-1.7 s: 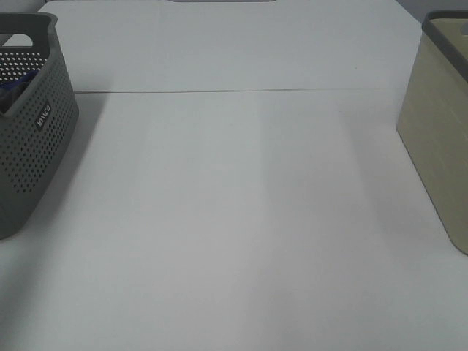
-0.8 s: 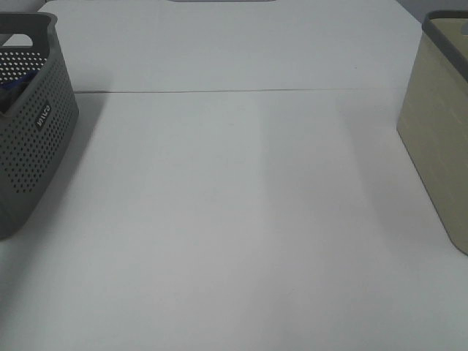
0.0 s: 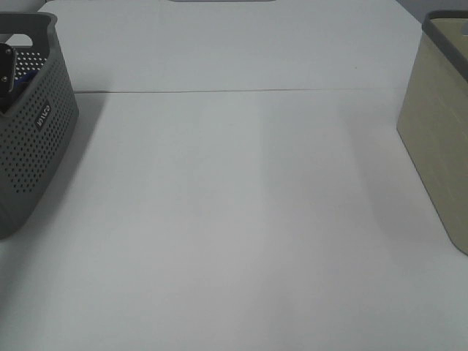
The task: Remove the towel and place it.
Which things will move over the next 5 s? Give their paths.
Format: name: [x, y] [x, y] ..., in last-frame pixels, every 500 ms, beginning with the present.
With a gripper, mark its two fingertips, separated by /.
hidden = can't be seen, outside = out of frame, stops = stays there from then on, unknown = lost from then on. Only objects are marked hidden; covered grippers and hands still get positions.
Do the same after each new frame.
dark grey towel: [9, 99] [9, 99] [9, 99] [9, 99] [9, 95] [9, 87] [21, 70] [33, 53] [57, 50] [88, 60] [94, 60]
right gripper: outside outside outside outside outside outside outside outside outside [431, 170]/[433, 159] [309, 132]/[312, 121]

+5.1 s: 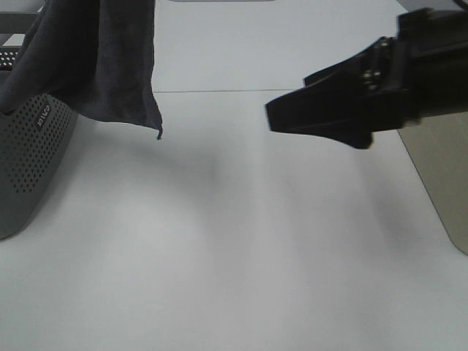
dark grey towel: [94, 60] [95, 58] [100, 55] [111, 55] [111, 61] [117, 89] [158, 94] [195, 55] [133, 37] [218, 81] [301, 99]
right gripper: [268, 120]/[272, 108] [152, 121]/[154, 106] [133, 109]/[141, 94] [165, 103]/[162, 94] [163, 115]/[160, 107] [168, 169]/[164, 159] [234, 150]/[230, 138] [303, 48]/[298, 38] outside outside outside

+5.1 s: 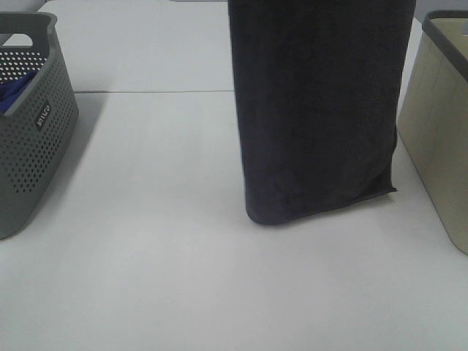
dark grey towel: [319, 101] [283, 91] [264, 78] [248, 64] [248, 60] [249, 58] [248, 56] [237, 61] [228, 64] [221, 70] [223, 81]
left gripper: outside outside outside outside outside outside outside outside outside [80, 16]/[86, 12] [82, 27]/[89, 22]

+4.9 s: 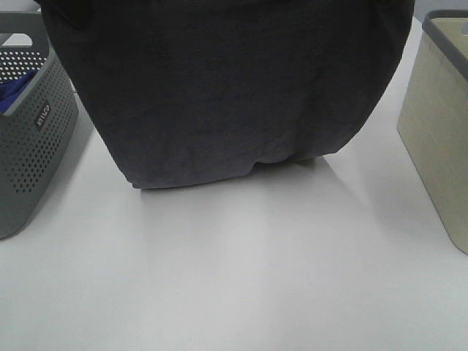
dark grey towel: [223, 82] [223, 79] [225, 73] [232, 61] [239, 50] [229, 54] [224, 54] [229, 62] [231, 85] [235, 119] [238, 157]
left gripper: [82, 27]/[89, 22] outside outside outside outside outside outside outside outside outside [58, 164]/[69, 155]
right gripper: [384, 7]/[379, 3] outside outside outside outside outside outside outside outside outside [415, 124]/[406, 116]

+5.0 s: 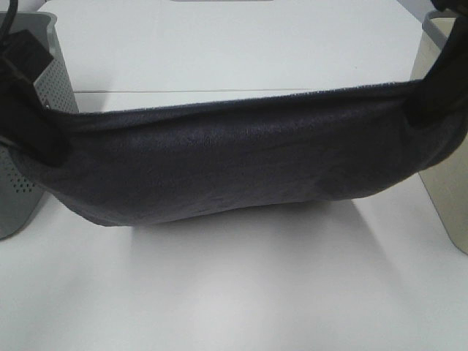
dark grey towel: [238, 157] [235, 206] [238, 240] [238, 254] [240, 258] stops
left gripper: [58, 164]/[69, 155] [35, 257]/[46, 245] [42, 333]/[56, 318] outside outside outside outside outside outside [95, 233]/[155, 250] [85, 149]/[140, 152]
right gripper: [415, 124]/[406, 116] [442, 213]/[433, 200] [456, 279]/[448, 267] outside outside outside outside outside outside [433, 230]/[378, 234] [400, 162]/[353, 167]

